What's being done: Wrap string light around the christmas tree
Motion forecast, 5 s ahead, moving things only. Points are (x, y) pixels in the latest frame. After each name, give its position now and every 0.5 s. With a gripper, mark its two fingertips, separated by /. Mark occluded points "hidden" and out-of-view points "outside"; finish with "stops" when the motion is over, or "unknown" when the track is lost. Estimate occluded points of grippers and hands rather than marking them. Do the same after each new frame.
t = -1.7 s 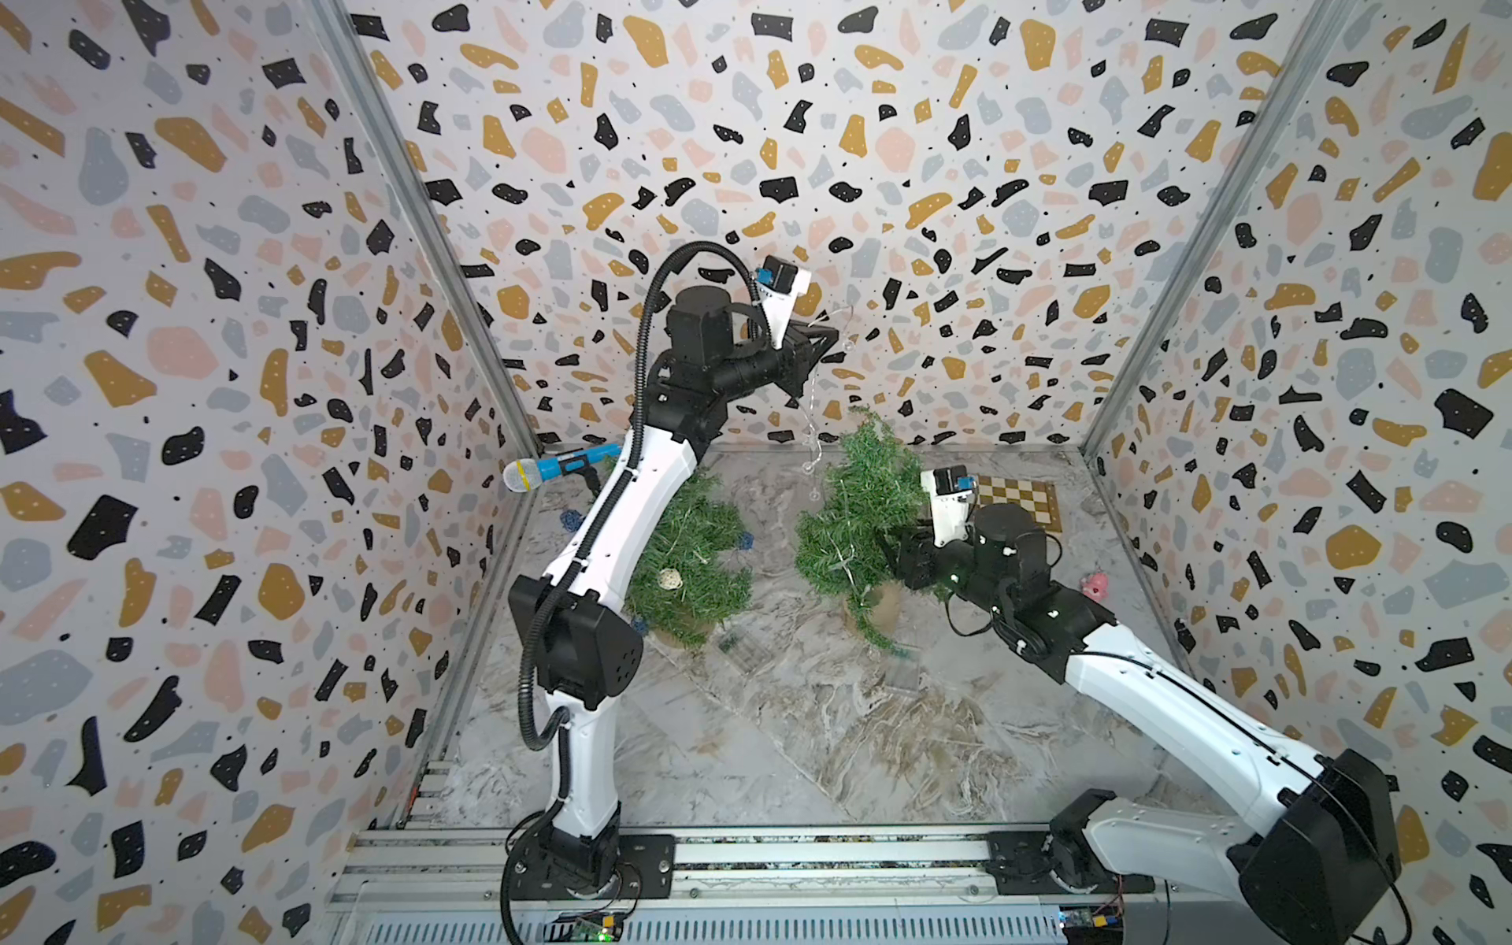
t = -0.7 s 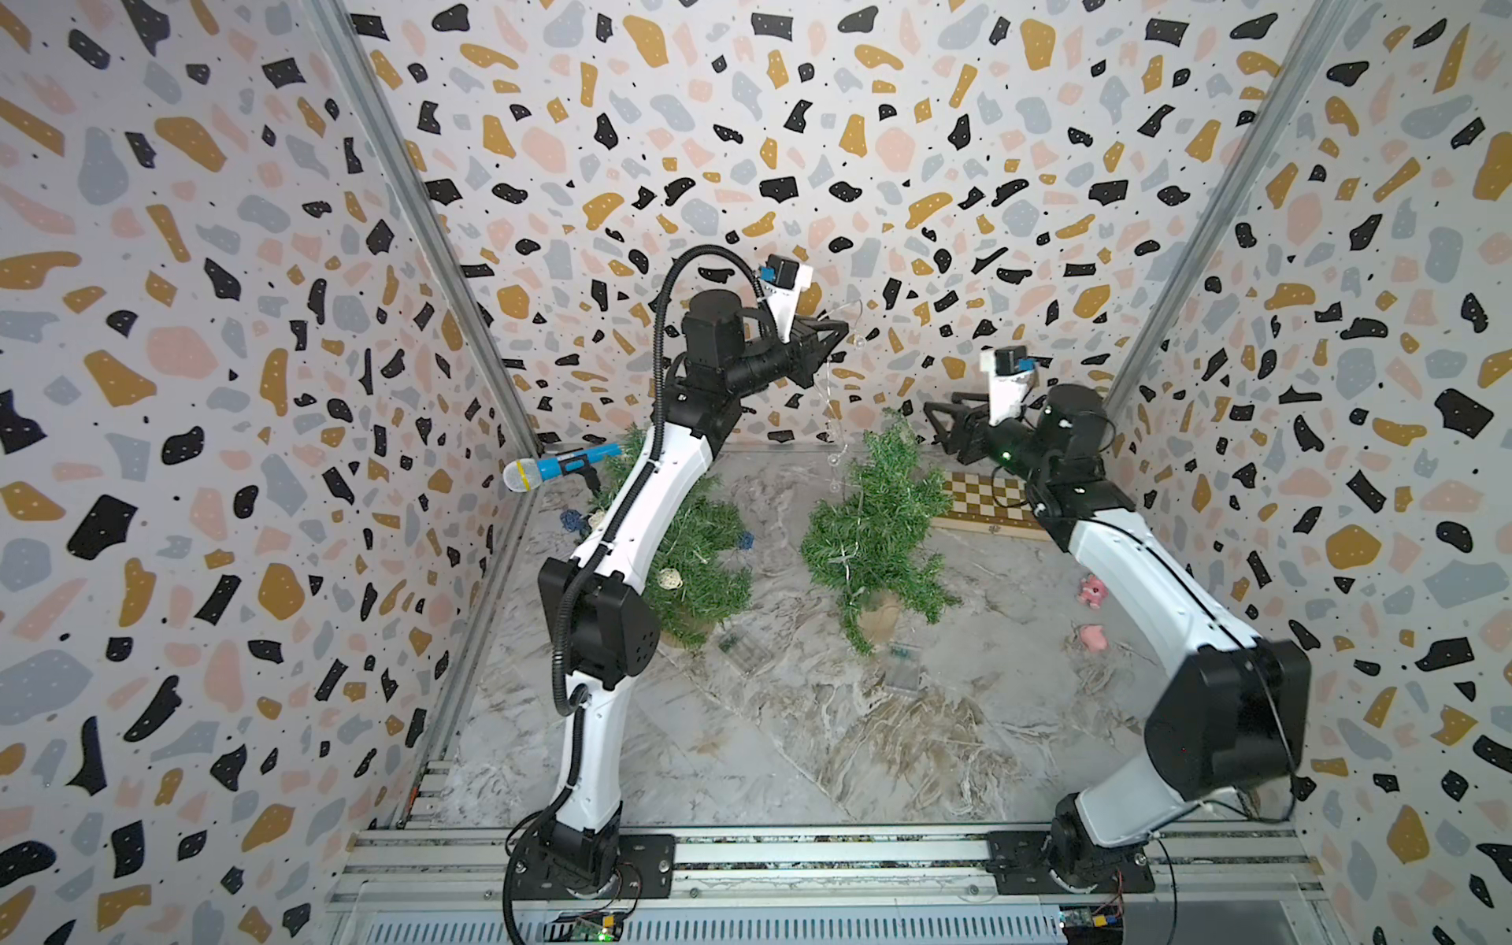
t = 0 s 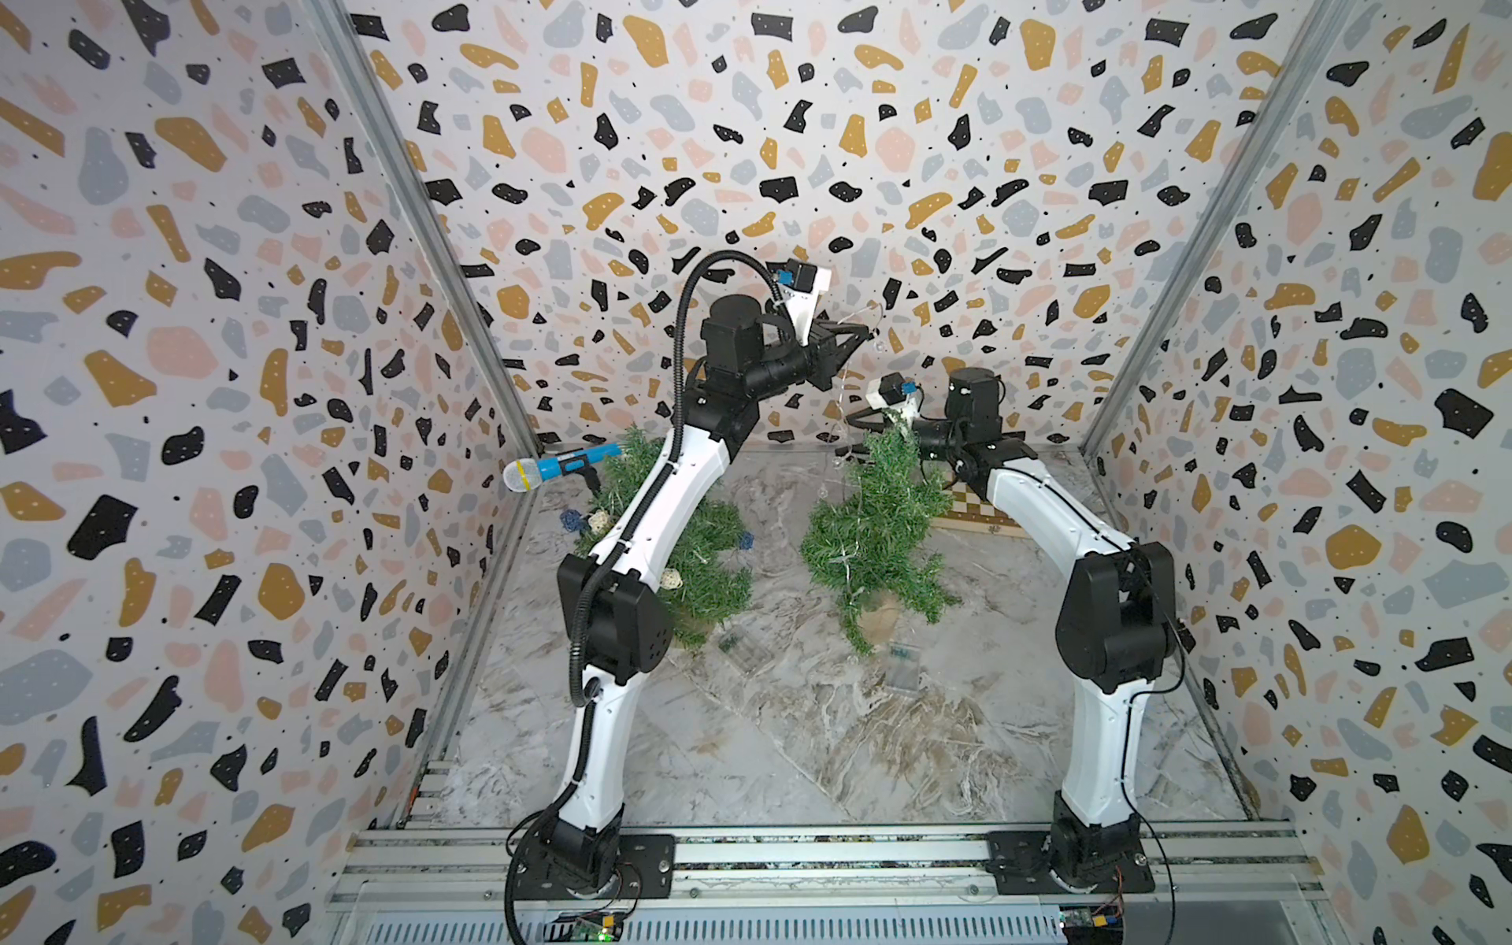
thin wire string light: (855, 508) (855, 508) (855, 508) (861, 508) (871, 508) (882, 508) (895, 514) (917, 519) (933, 550) stops
left gripper: (869, 328)/(869, 333) (874, 330)/(874, 335) (878, 331)/(878, 335) (862, 335)/(859, 347) (847, 382)/(843, 396) (840, 455)/(839, 466) (876, 468)/(875, 480) (910, 472)/(906, 485) (907, 488)/(904, 502) (919, 505)/(916, 518) (938, 522)/(934, 533)
right gripper: (867, 406)/(846, 421) (864, 405)/(842, 419) (862, 410)/(851, 420) (901, 396)/(896, 404) (954, 390)/(950, 398) (1002, 398)/(997, 407) (1009, 435)/(1005, 443) (1043, 499)/(1036, 508) (1042, 583)/(1035, 592) (1034, 588)/(1028, 596) (1026, 572)/(1023, 580)

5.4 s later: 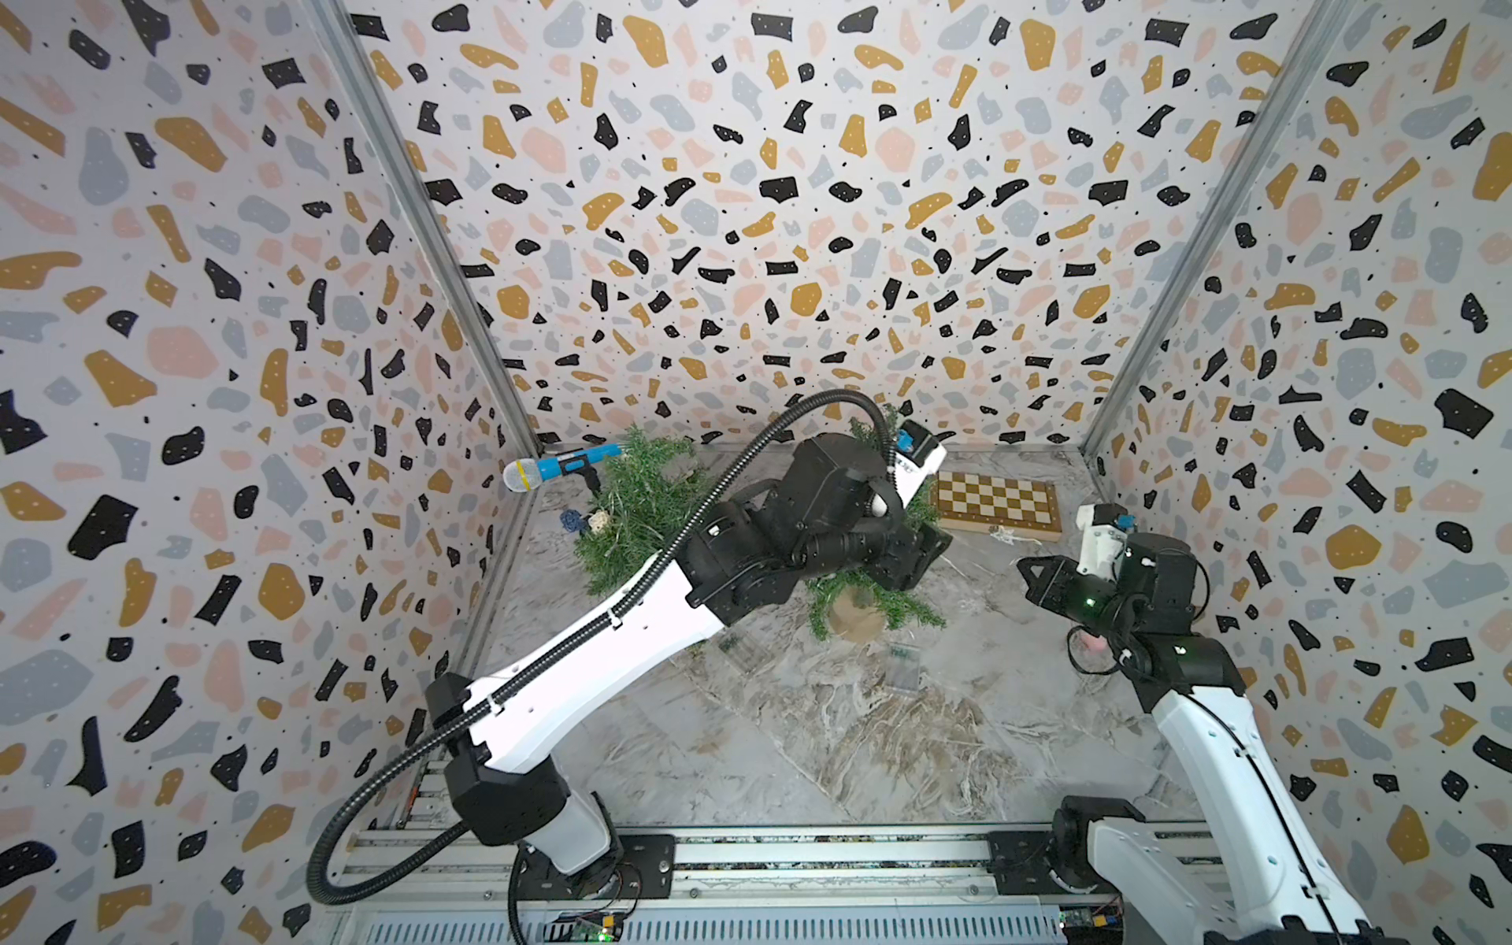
left gripper: (952, 536)/(947, 546) (973, 568)/(968, 578) (983, 594)/(978, 603) (966, 596)/(961, 605) (953, 587)/(948, 594) (976, 593)/(971, 600) (974, 597)/(970, 604) (968, 592)/(963, 599) (982, 600)/(976, 609) (1002, 612)/(995, 624) (995, 581)/(990, 595)
right gripper: (1021, 560)/(1018, 567) (1000, 557)/(997, 564) (987, 552)/(985, 559) (986, 549)/(983, 556) (987, 552)/(985, 559) (988, 552)/(986, 559) (992, 553)/(989, 561) (1000, 545)/(998, 552) (1000, 548)/(997, 555) stops

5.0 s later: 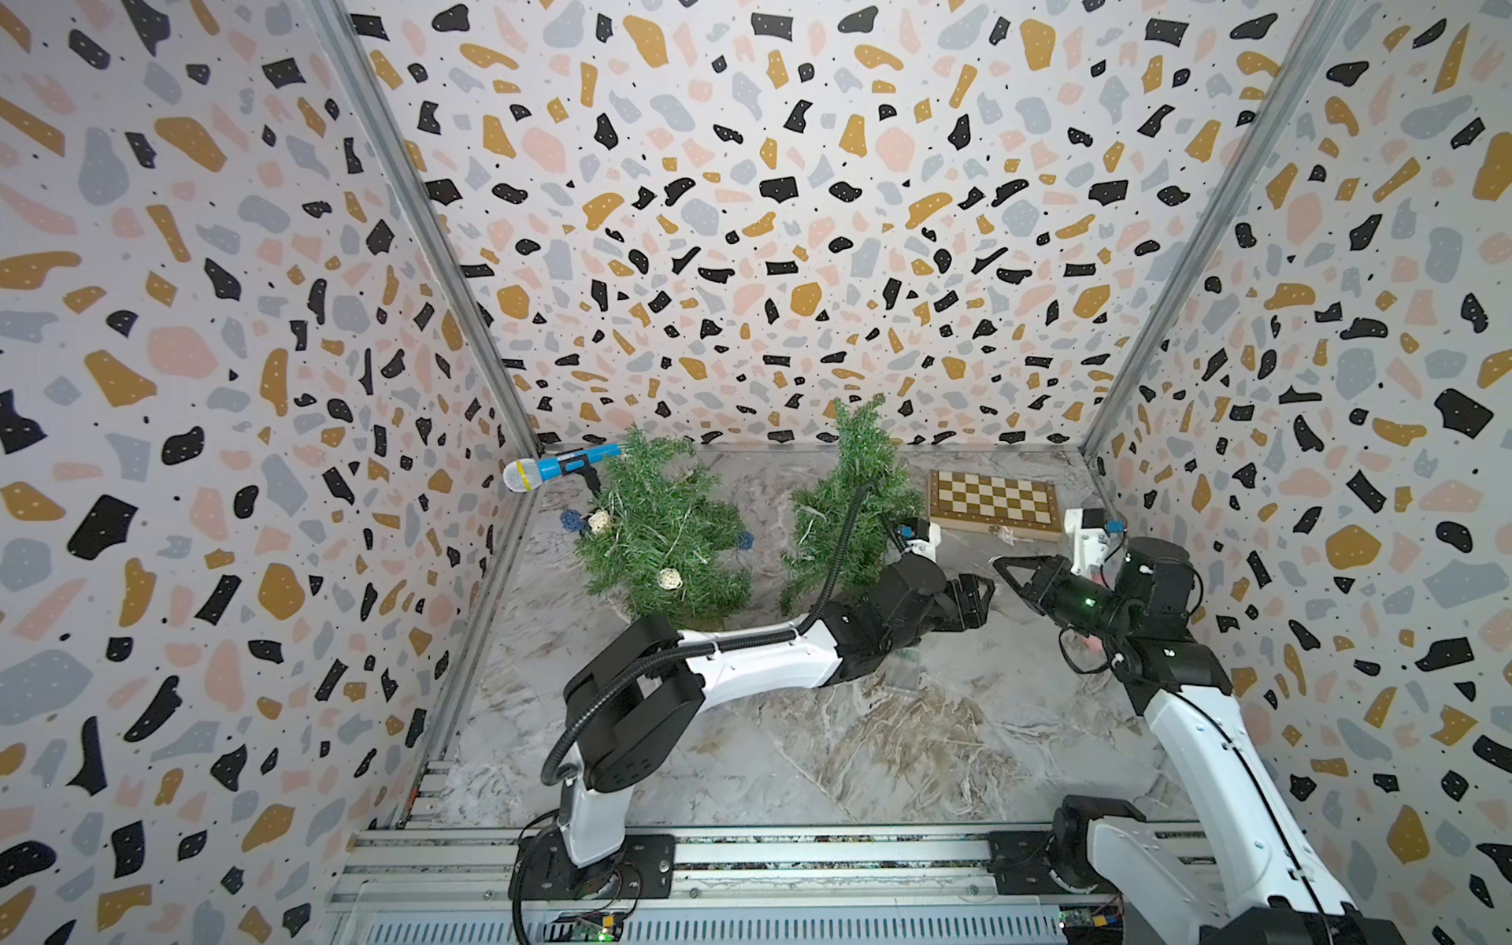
small green christmas tree with tan base: (853, 513) (846, 513) (847, 514) (861, 517) (882, 520) stops
left gripper: (995, 581)/(990, 595) (996, 575)/(991, 588) (1000, 578)/(995, 590) (1011, 605)/(1006, 616) (1019, 661)/(1014, 671) (1020, 660)/(1015, 670) (1018, 661)/(1013, 670) (1006, 654)/(1002, 664) (996, 634)/(993, 646) (995, 635)/(992, 648) (991, 644)/(987, 657)
right gripper: (995, 558)/(992, 565) (1009, 563)/(1007, 571) (1022, 570)/(1020, 577) (1029, 574)/(1026, 581) (1028, 574)/(1026, 581) (1025, 571)/(1022, 578) (1021, 568)/(1019, 576) (1015, 567)/(1013, 574) (1010, 565)/(1008, 572) (1006, 566)/(1004, 573) (1000, 576)/(997, 583)

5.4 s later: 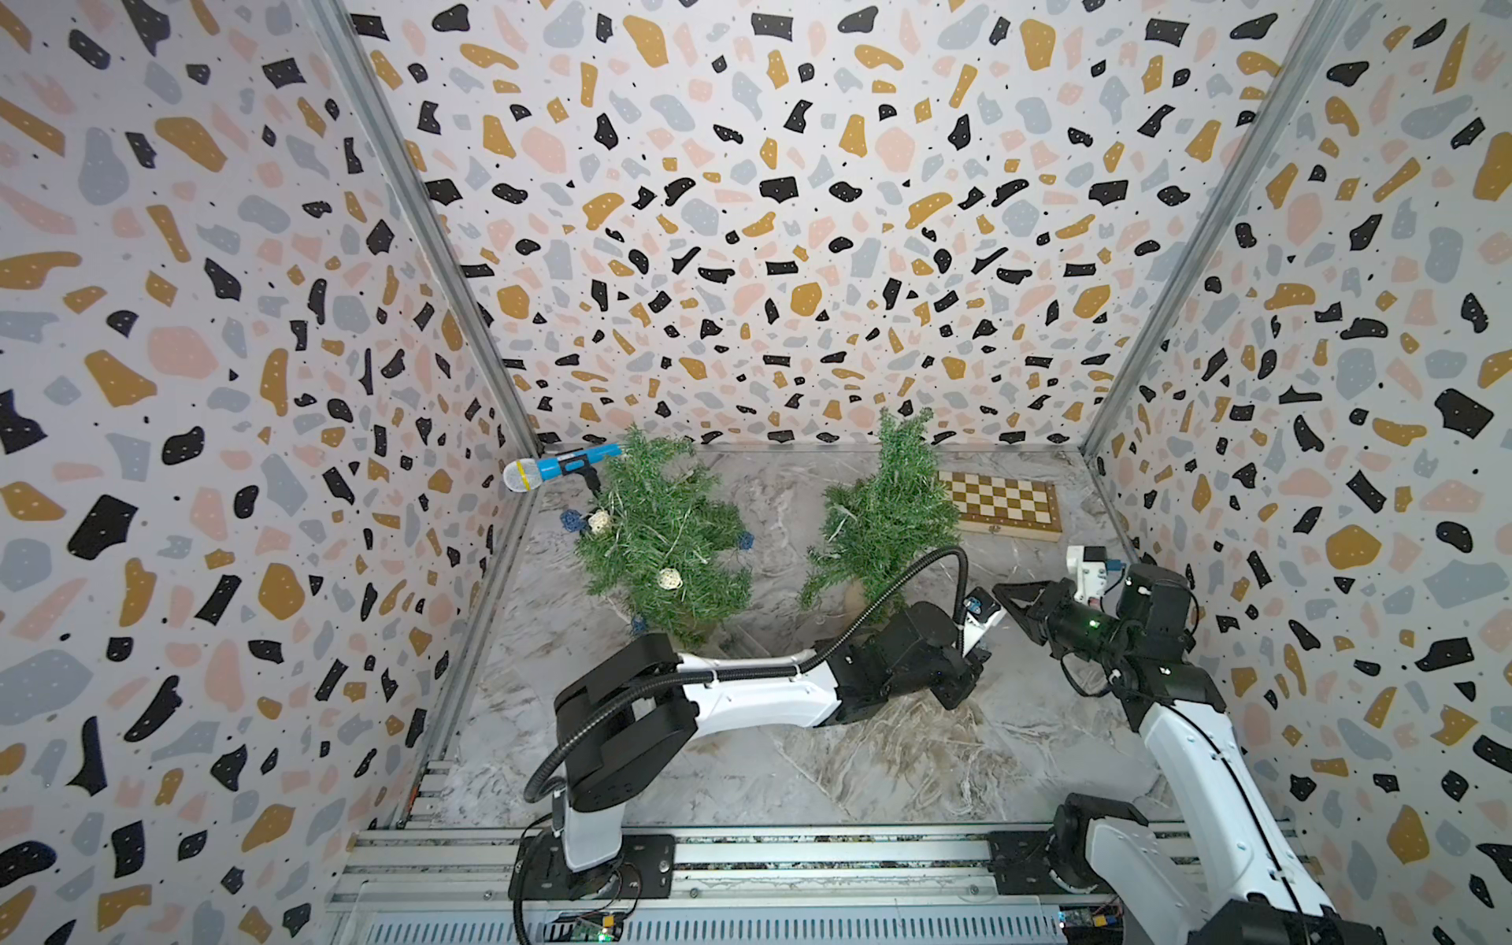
thin wire string light: (921, 595) (917, 600) (903, 605) (882, 601) (854, 578) (833, 555) (828, 537) (829, 522) (837, 514) (848, 510) (856, 510)
left gripper: (987, 652)/(983, 664) (983, 687)/(978, 695) (943, 690)/(938, 697) (905, 661)/(900, 668) (818, 560)/(814, 567) (758, 463)/(756, 470) (766, 395)/(764, 402) (799, 351)/(796, 358) (838, 334)/(836, 341) (882, 333)/(880, 340) (898, 346)/(896, 353)
right gripper: (995, 584)/(992, 591) (995, 574)/(992, 581) (959, 593)/(954, 602) (915, 610)/(911, 619) (921, 606)/(916, 616) (928, 600)/(923, 609) (935, 581)/(931, 591) (955, 523)/(947, 532) (950, 425)/(934, 436) (914, 394)/(893, 407) (902, 378)/(881, 388)

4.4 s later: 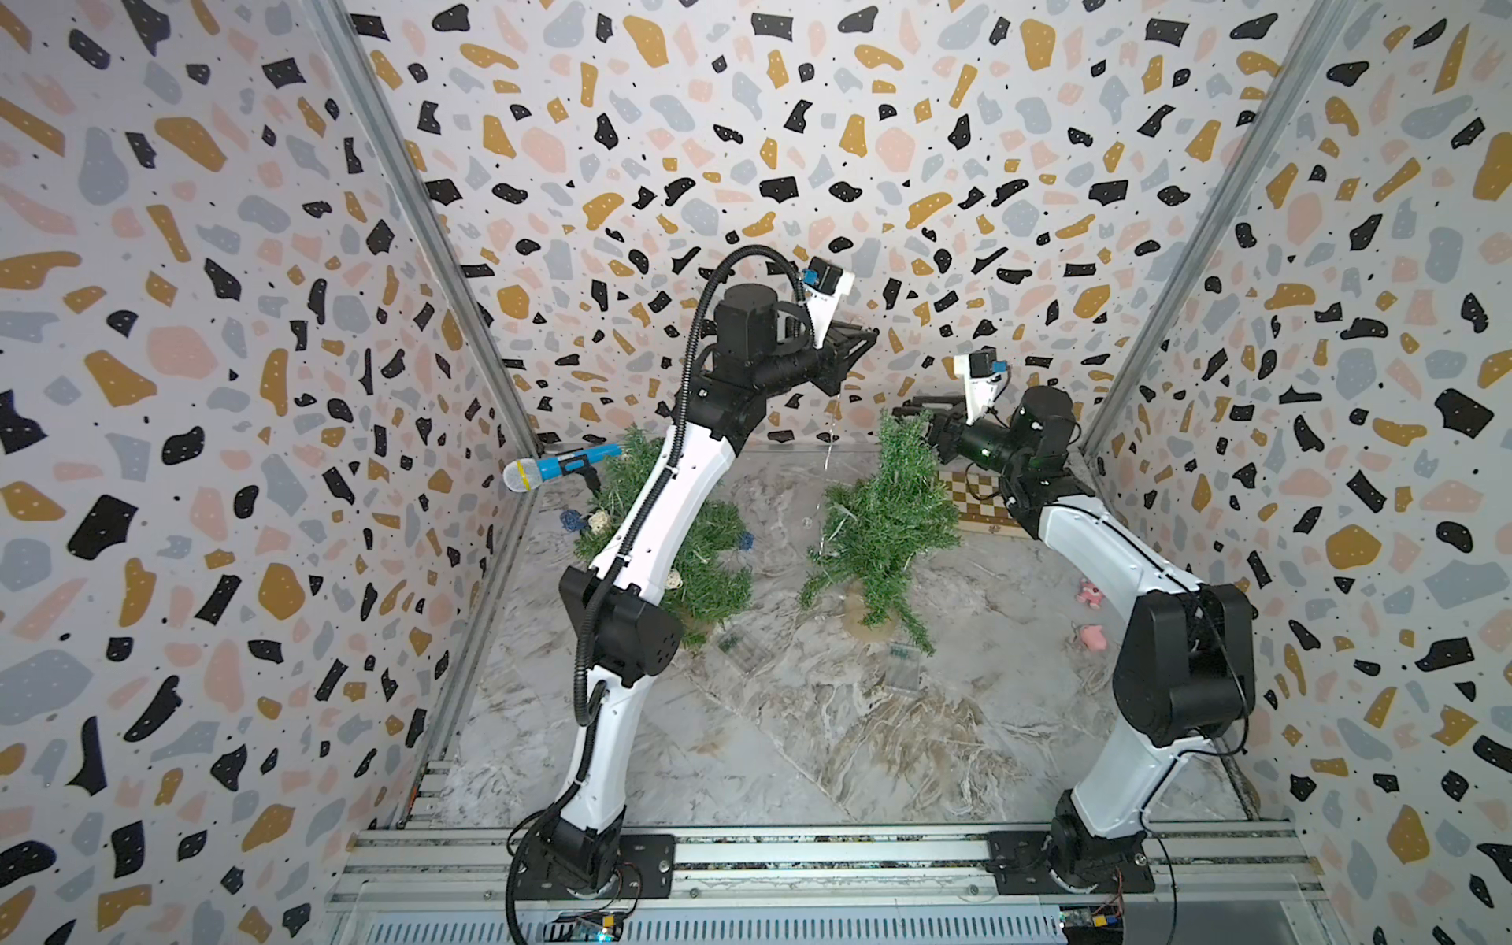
thin wire string light: (846, 510) (855, 510) (865, 513) (873, 515) (877, 515) stops
left gripper: (879, 331)/(877, 338) (895, 343)/(893, 350) (910, 358)/(908, 365) (914, 365)/(912, 373) (901, 360)/(896, 374) (863, 402)/(854, 419) (877, 441)/(869, 457) (891, 480)/(884, 496) (891, 480)/(884, 496) (890, 484)/(883, 498) (888, 492)/(881, 506)
right gripper: (917, 397)/(895, 411) (904, 381)/(883, 392) (894, 386)/(876, 398) (896, 399)/(886, 408) (924, 396)/(919, 403) (952, 387)/(944, 392) (950, 397)/(939, 405) (947, 406)/(933, 418) (932, 426)/(913, 441) (920, 461)/(901, 477) (938, 471)/(913, 485)

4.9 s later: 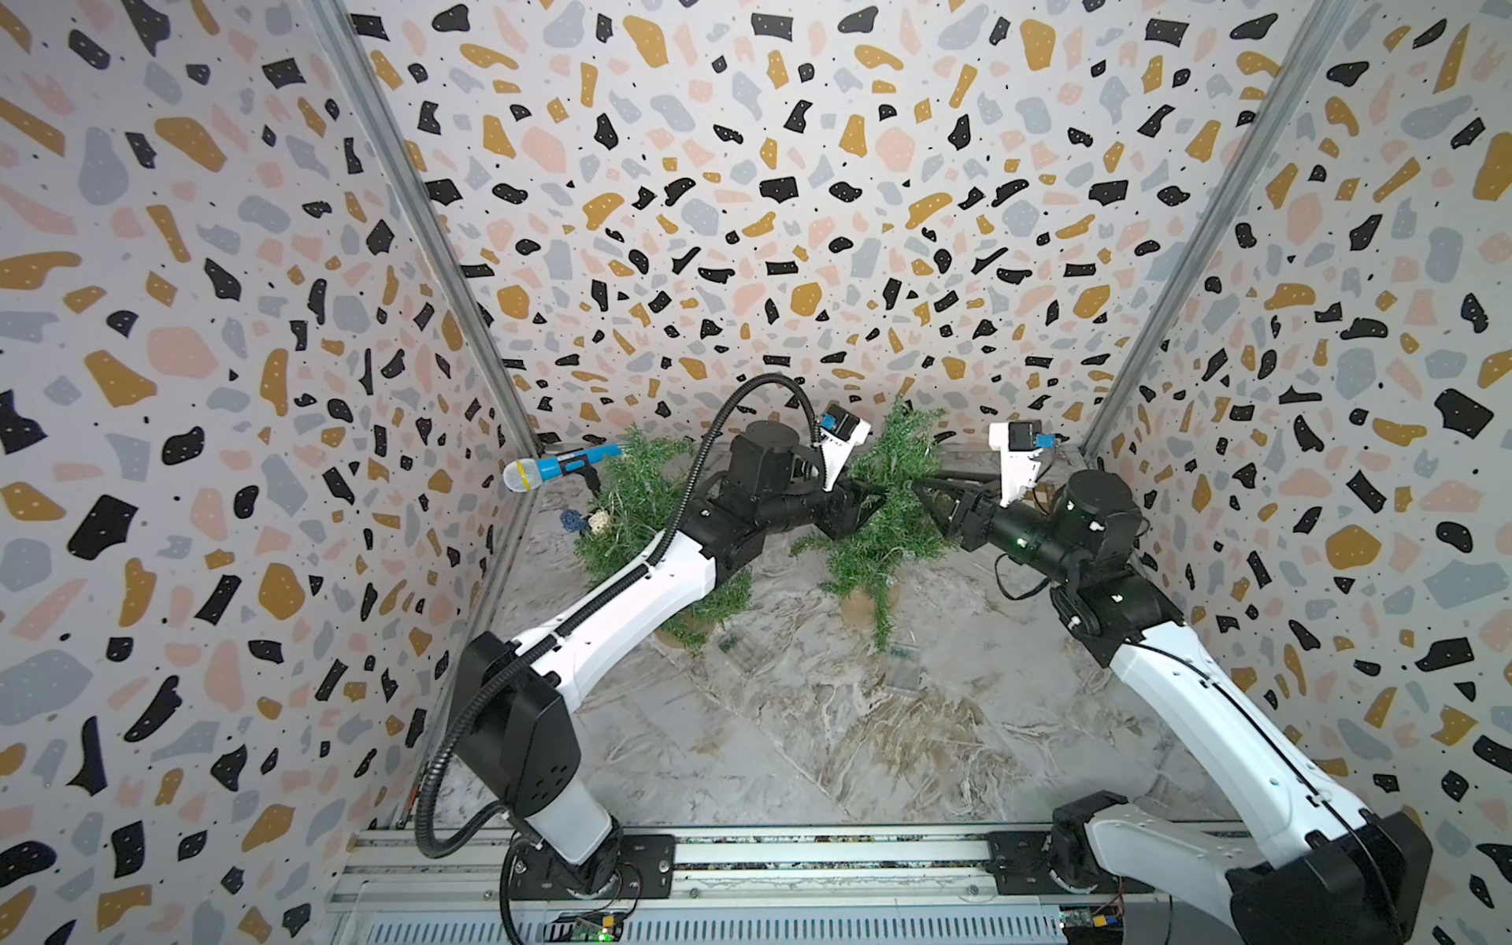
left gripper: (888, 491)/(881, 506) (887, 493)/(880, 506) (877, 492)/(870, 507) (857, 495)/(850, 512) (813, 528)/(804, 543) (648, 546)/(645, 564) (587, 558)/(584, 575) (584, 584)/(577, 599) (602, 607)/(591, 619) (617, 600)/(599, 612) (634, 596)/(606, 604)
right gripper: (936, 470)/(912, 484) (946, 478)/(918, 492) (951, 505)/(929, 517) (960, 527)/(942, 537) (967, 530)/(952, 539) (978, 527)/(964, 537) (991, 528)/(979, 538) (1004, 539)/(992, 545) (1021, 548)/(1006, 550) (1030, 559)/(1012, 560) (1030, 579)/(1003, 578)

